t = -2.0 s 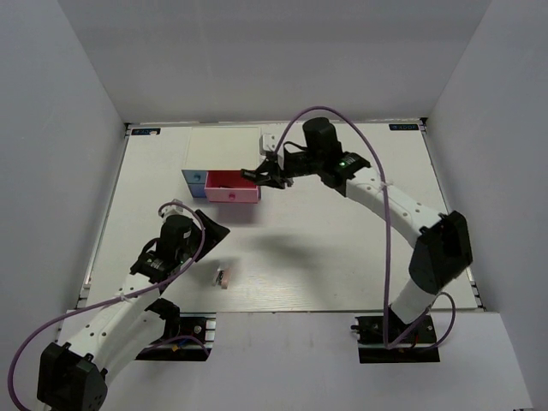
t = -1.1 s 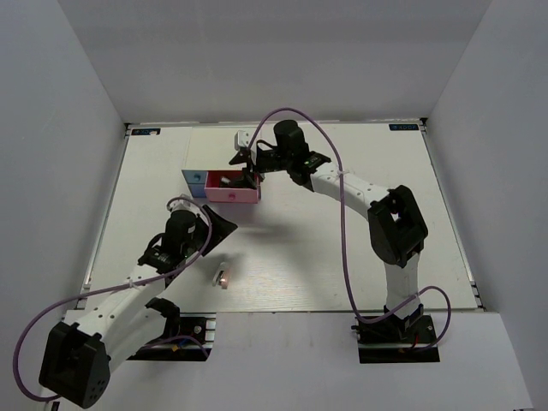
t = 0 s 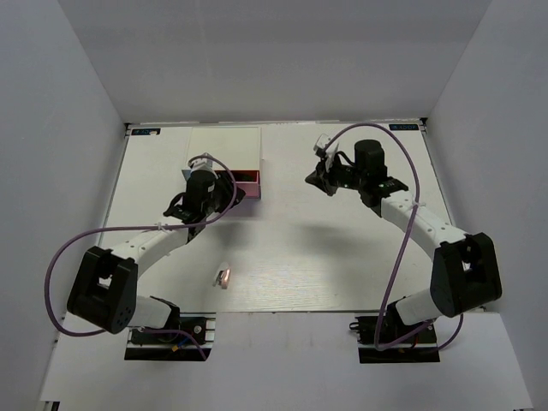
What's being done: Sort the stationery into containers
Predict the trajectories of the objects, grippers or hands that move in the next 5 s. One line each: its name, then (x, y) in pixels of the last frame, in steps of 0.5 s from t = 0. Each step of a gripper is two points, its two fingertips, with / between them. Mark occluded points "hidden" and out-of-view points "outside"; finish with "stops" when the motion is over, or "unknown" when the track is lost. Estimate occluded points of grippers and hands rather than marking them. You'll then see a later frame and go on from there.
robot's left gripper: (235, 195)/(243, 192) (236, 185)/(244, 181) (235, 183)/(245, 178) (230, 215)/(240, 209) (225, 218)/(231, 206) (223, 205)/(226, 193) (222, 199)/(224, 190) (224, 200)/(226, 192) (226, 193)/(227, 189) (225, 196)/(226, 193) (223, 213)/(224, 208)
robot's right gripper: (305, 179)/(305, 179) (315, 178)/(315, 178) (318, 181)/(318, 181) (320, 189)/(320, 189) (321, 193)/(322, 192) (325, 194)/(326, 193) (326, 194)/(327, 193) (326, 196)/(327, 195) (326, 197)/(327, 196) (326, 197)/(327, 196) (323, 202)/(327, 195)

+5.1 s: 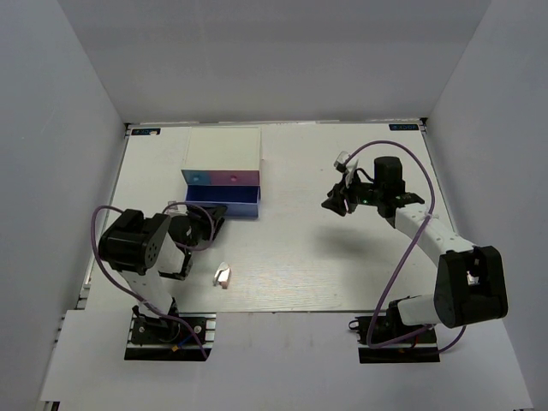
small pink stapler: (223, 276) (223, 276) (223, 276) (223, 276) (223, 276) (224, 277) (231, 275) (236, 236) (242, 197) hidden (238, 199)
robot's left gripper: (223, 218)/(226, 207) (224, 212)/(232, 197) (208, 237)/(222, 223) (176, 258)/(193, 236) (160, 268)/(176, 242) (159, 266)/(176, 240) (161, 263)/(178, 238) (167, 260)/(184, 236) (170, 261)/(186, 237) stops
robot's right gripper: (321, 204)/(327, 194) (317, 216)/(321, 202) (298, 237)/(292, 219) (252, 258)/(238, 242) (236, 277)/(220, 264) (233, 278)/(219, 268) (239, 274)/(232, 267) (252, 202)/(251, 191) (249, 191)/(250, 180) (250, 190)/(251, 180) (244, 201)/(245, 190)

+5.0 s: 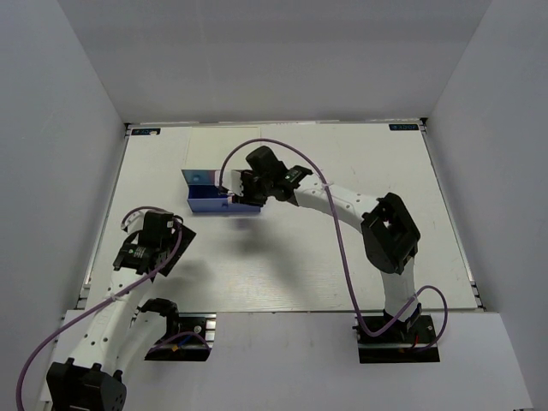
small pink stapler: (238, 199) (233, 207) (235, 210) (235, 213) (232, 215) (230, 214) (228, 202) (219, 191) stops
robot's left gripper: (174, 260)/(191, 237) (197, 231)/(212, 217) (216, 222)/(231, 220) (224, 221)/(235, 216) (227, 218)/(234, 215) (227, 218)/(231, 216) (220, 199)/(226, 198) (213, 195)/(220, 191) (209, 196)/(213, 188) stops
robot's right gripper: (243, 201)/(244, 191) (241, 215)/(240, 205) (244, 215)/(242, 205) (244, 218)/(242, 208) (239, 222)/(237, 213) (241, 227)/(237, 212) (262, 227)/(262, 202) (284, 227)/(288, 202) (289, 226)/(294, 203) stops

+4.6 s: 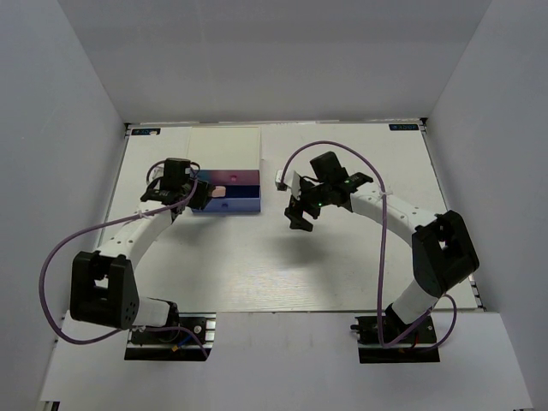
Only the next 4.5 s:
robot's left gripper: (210, 196)/(213, 188) (211, 199)/(214, 189) (211, 198)/(214, 189) (214, 221)/(214, 221) (204, 246)/(211, 239) (200, 250)/(209, 242) (197, 253)/(208, 243) (196, 255)/(207, 245) (194, 250)/(212, 234) (198, 242)/(217, 227)
robot's right gripper: (290, 226)/(295, 202) (290, 226)/(295, 202) (290, 226)/(295, 202) (276, 212)/(276, 212) (234, 220)/(233, 218) (237, 205)/(238, 203) (234, 196)/(235, 192) (234, 199)/(236, 191) (248, 221)/(254, 202) (273, 211)/(289, 188)

